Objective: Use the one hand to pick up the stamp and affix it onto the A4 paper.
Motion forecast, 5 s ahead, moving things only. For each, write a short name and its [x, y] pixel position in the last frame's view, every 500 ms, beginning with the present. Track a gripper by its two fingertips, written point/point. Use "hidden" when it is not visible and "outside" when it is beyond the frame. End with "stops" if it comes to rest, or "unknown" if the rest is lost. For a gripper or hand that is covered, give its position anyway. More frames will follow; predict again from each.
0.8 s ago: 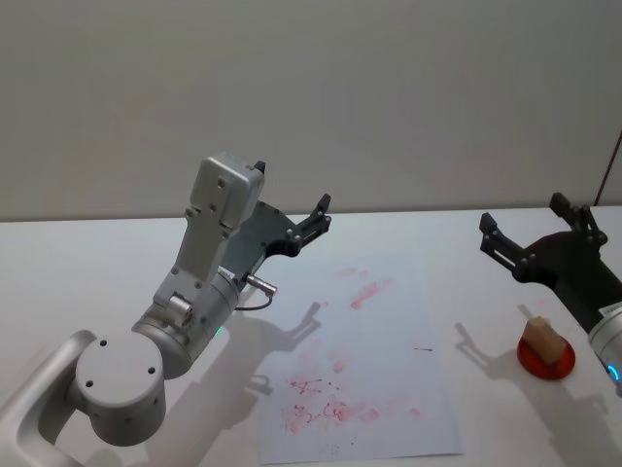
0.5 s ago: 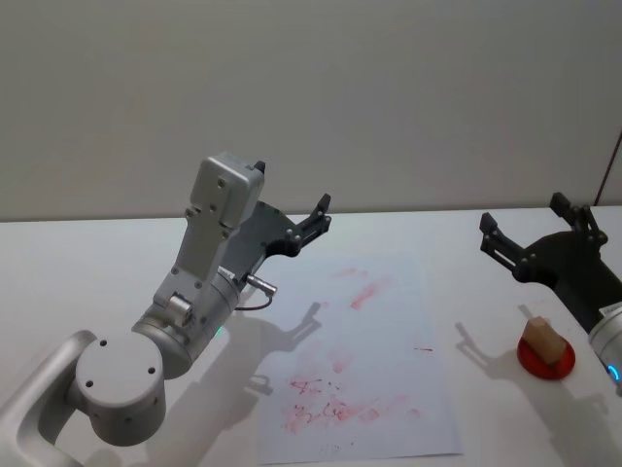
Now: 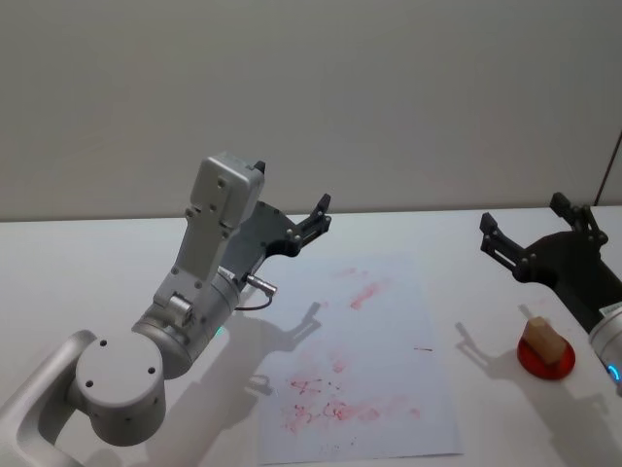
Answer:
wooden stamp: [544, 341] [544, 341] [544, 341] [544, 341] [544, 341] [544, 341] [544, 341] [542, 341] [539, 342] [536, 342] [517, 325]
robot's right gripper: [485, 223]/[551, 203] [485, 223]/[551, 203] [485, 223]/[551, 203] [513, 250]/[579, 229] [544, 305]/[610, 284] [541, 349]/[602, 325] [532, 360]/[591, 335] [510, 349]/[567, 323] [508, 340]/[546, 322] [519, 334]/[532, 328] [512, 327]/[525, 320]

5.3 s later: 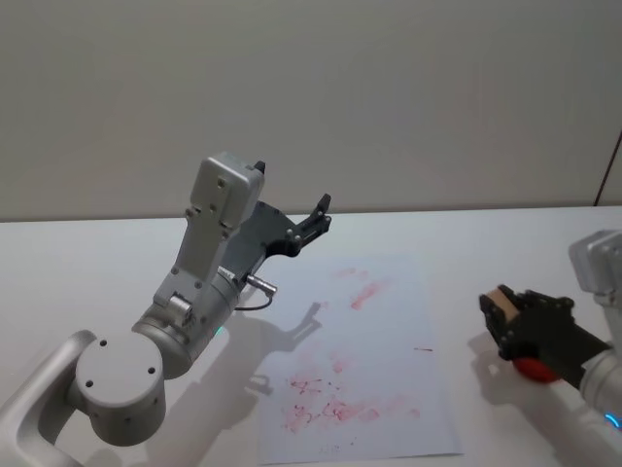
wooden stamp: [502, 311] [429, 304] [370, 332] [351, 350] [350, 348] [383, 274] [441, 286] [499, 297] [544, 309] [539, 322] [535, 335]
robot's right gripper: [487, 305]/[499, 298] [410, 291]/[422, 283] [350, 327]/[360, 317] [335, 355]/[344, 345] [334, 346]/[343, 336] [365, 270]/[376, 261] [470, 276]/[482, 269] [523, 284]/[536, 277] [528, 305]/[540, 298] [523, 327]/[535, 320] [513, 333]/[530, 322]

